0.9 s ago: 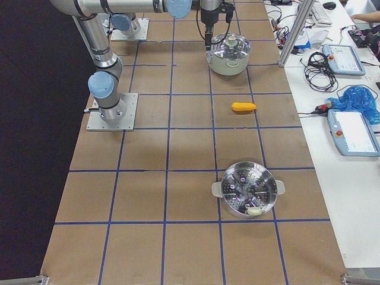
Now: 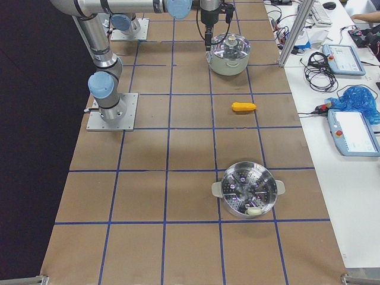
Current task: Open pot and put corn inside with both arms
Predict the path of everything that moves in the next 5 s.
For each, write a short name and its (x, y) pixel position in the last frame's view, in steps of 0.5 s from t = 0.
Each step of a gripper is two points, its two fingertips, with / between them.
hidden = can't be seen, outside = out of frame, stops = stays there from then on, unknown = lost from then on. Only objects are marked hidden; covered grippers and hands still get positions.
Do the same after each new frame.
yellow corn cob: (243, 107) (243, 107) (243, 107) (243, 106) (244, 100) (245, 94) (245, 83) (243, 66) (241, 47) (236, 42) (235, 48)
glass pot lid: (230, 45) (230, 45) (230, 45) (230, 44) (230, 38) (230, 31) (229, 26) (227, 23) (225, 25) (224, 30) (224, 30)
right gripper: (208, 51)/(208, 45) (223, 70)/(223, 63) (239, 92)/(238, 85) (247, 112)/(246, 104) (247, 108)/(245, 101) (246, 105)/(245, 97) (245, 94)/(244, 87) (244, 76)/(243, 70) (242, 57)/(241, 52) (236, 52)/(236, 46) (235, 52)/(234, 46)
left gripper: outside outside (230, 25)/(229, 19) (236, 39)/(234, 33) (235, 33)/(234, 28) (234, 28)/(234, 23) (233, 24)/(232, 19) (230, 21)/(230, 17) (228, 23)/(228, 19) (227, 27)/(227, 23) (227, 24)/(227, 19)

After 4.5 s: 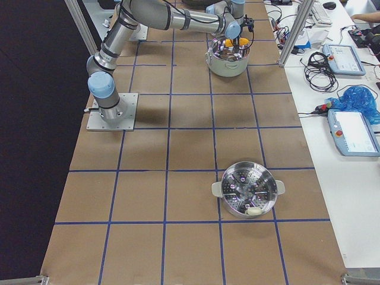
yellow corn cob: (236, 42) (235, 48) (234, 54) (233, 59) stops
right gripper: (236, 52)/(236, 46) (235, 52)/(234, 46) (234, 51)/(233, 45) (232, 51)/(231, 45) (224, 51)/(223, 45) (216, 52)/(216, 45) stops
left gripper: (227, 27)/(227, 23) (227, 24)/(227, 19) (227, 20)/(226, 15) (227, 17)/(226, 11) outside outside outside outside outside outside outside

